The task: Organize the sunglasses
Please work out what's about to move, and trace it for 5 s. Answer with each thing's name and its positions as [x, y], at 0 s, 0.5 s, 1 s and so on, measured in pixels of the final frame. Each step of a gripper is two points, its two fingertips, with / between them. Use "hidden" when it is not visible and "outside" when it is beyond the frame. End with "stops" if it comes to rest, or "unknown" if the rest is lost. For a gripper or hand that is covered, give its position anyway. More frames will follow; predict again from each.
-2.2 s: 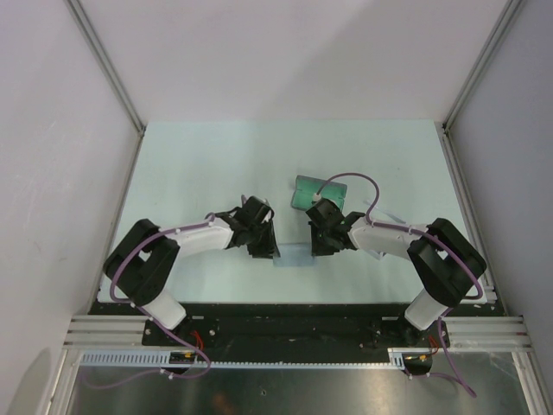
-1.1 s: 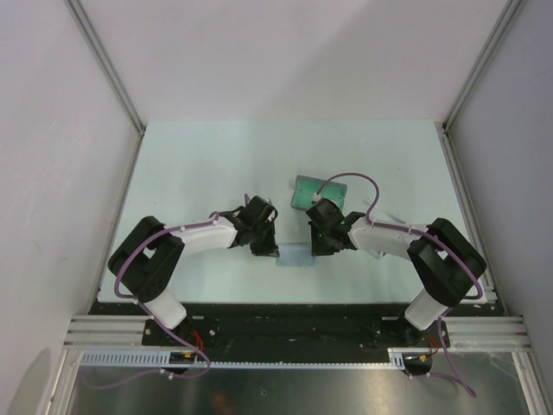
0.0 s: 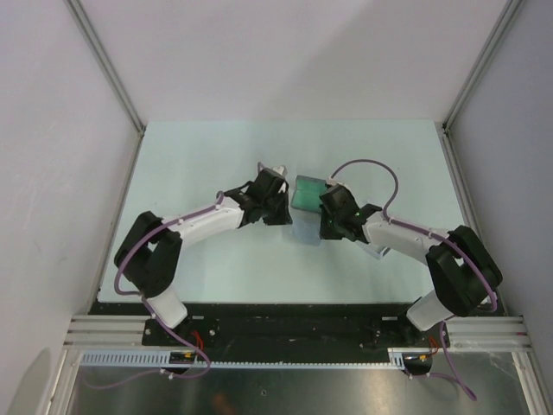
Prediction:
light blue cleaning cloth: [306, 232] [313, 215] [316, 205] stops
robot's left gripper: [291, 222]/[291, 222] [301, 206]/[301, 206] [304, 193]/[304, 193] [306, 188]/[306, 188] [305, 192]/[305, 192] [306, 191]/[306, 191] [305, 192]/[305, 192] [304, 194]/[304, 194] [302, 195]/[303, 195] stops
robot's right gripper: [322, 234]/[322, 234] [328, 218]/[328, 218] [331, 209]/[331, 209] [330, 204]/[330, 204] [333, 201]/[333, 201] [334, 203]/[334, 203] [335, 205]/[335, 205] [337, 206]/[337, 206] stops

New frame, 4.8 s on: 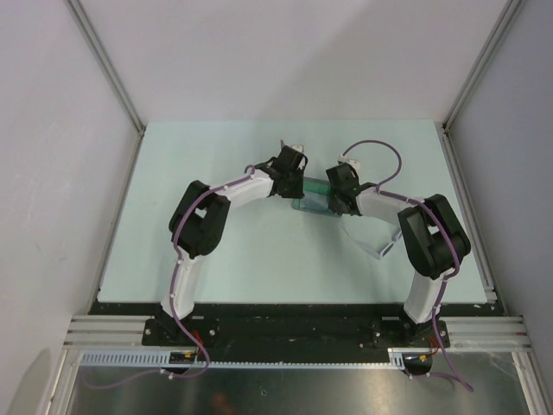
robot's left gripper: [298, 196]/[302, 196] [299, 196]/[303, 196] [309, 200]/[310, 200] [306, 203]/[307, 203] [305, 204]/[305, 204] [304, 204]/[305, 204] [301, 200]/[302, 200] [308, 190]/[309, 190] [309, 197]/[310, 197] stops
robot's right gripper: [334, 206]/[340, 207] [335, 197]/[340, 198] [336, 201]/[337, 201] [334, 206]/[334, 206] [337, 207]/[337, 207] [338, 201]/[338, 201] [334, 197]/[334, 197] [332, 198]/[333, 198] [335, 191]/[335, 191] stops

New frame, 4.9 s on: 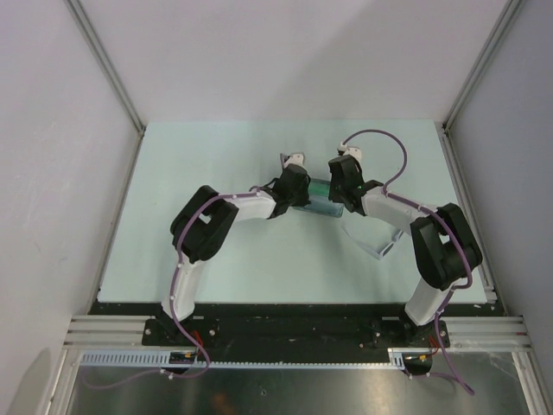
robot's left gripper: [307, 196]/[307, 196] [307, 197]/[307, 197] [305, 199]/[305, 199] [304, 200]/[304, 200] [304, 200]/[305, 200] [304, 201]/[304, 201] [299, 189]/[307, 189] [280, 186]/[306, 188] [266, 194]/[292, 198] [263, 198]/[287, 202] [263, 198]/[287, 202]
robot's right gripper: [336, 193]/[337, 193] [324, 202]/[324, 202] [327, 206]/[327, 206] [329, 209]/[329, 209] [338, 209]/[338, 209] [341, 206]/[341, 206] [346, 193]/[351, 193] [380, 204]/[396, 207] [387, 214]/[403, 217] [388, 217]/[402, 220] [391, 211]/[403, 213]

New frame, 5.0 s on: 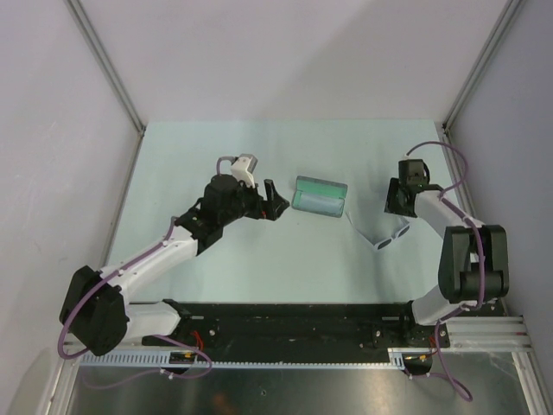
white sunglasses: [382, 230] [382, 230] [378, 220] [375, 208] [359, 201] [336, 203] [321, 213] [309, 222] [307, 226] [304, 230] [303, 233]
robot's left gripper: [263, 198]/[287, 202] [263, 200]/[287, 204] [263, 201]/[287, 206] [265, 202]/[288, 207] [271, 204]/[292, 211] [285, 181]/[297, 197] [286, 193]/[287, 218] [289, 207]/[287, 230] [298, 220]/[294, 242] [306, 228]/[298, 249] [310, 226]/[300, 242]
robot's right gripper: [391, 210]/[403, 213] [397, 215]/[410, 218] [397, 219]/[402, 220] [398, 216]/[398, 216] [379, 202]/[379, 202] [361, 197]/[361, 197] [341, 193]/[341, 193] [322, 199]/[322, 199] [316, 199]/[316, 199] [313, 194]/[313, 194] [307, 196]/[307, 196]

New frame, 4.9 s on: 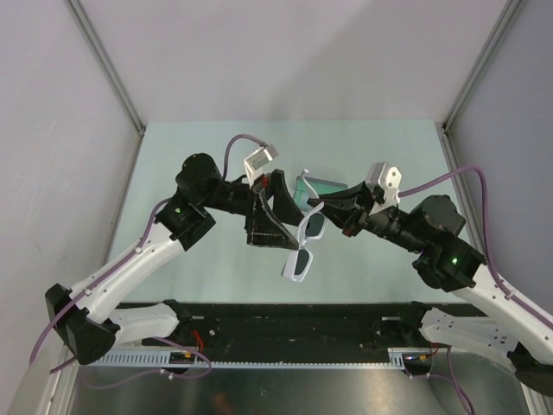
white sunglasses: [304, 234] [300, 227] [297, 221] [298, 220] [301, 219] [304, 218] stops
robot's left gripper: [309, 226]/[300, 244] [308, 231]/[301, 235] [307, 235]/[302, 234] [307, 236]/[305, 234] [310, 234]/[308, 232] [315, 232]/[313, 231] [316, 234]/[315, 234] [315, 237]/[313, 238] [316, 236]/[315, 237] stops
robot's right gripper: [309, 198]/[309, 198] [304, 183]/[304, 183] [307, 181]/[307, 180] [306, 185]/[310, 177] [306, 187]/[310, 178] [323, 183]/[332, 170] [309, 196]/[316, 184] [315, 192]/[320, 186] [312, 212]/[315, 206] [306, 206]/[308, 204] [309, 205]/[309, 205]

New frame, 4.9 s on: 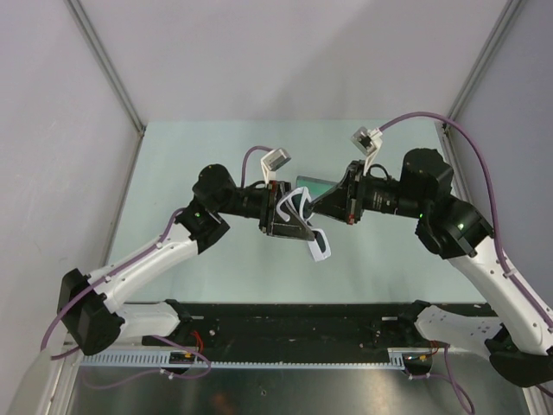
white sunglasses: [305, 222] [305, 217] [305, 212] [303, 210] [305, 211] [306, 215] [307, 220] [308, 219] [308, 216] [308, 214] [308, 212]
robot's left gripper: [317, 234]/[315, 236] [316, 219]/[315, 222] [311, 211]/[310, 212] [311, 210]/[310, 211] [311, 210]/[311, 211] [312, 218]/[312, 218] [314, 221]/[314, 221] [315, 220]/[315, 220] [315, 217]/[315, 218] stops
robot's right gripper: [309, 205]/[309, 205] [304, 202]/[304, 202] [312, 193]/[312, 193] [311, 191]/[311, 191] [317, 186]/[324, 183] [318, 163]/[333, 158] [309, 182]/[325, 173] [308, 195]/[324, 184] [307, 200]/[319, 191] [310, 196]/[315, 192] [309, 192]/[314, 188]

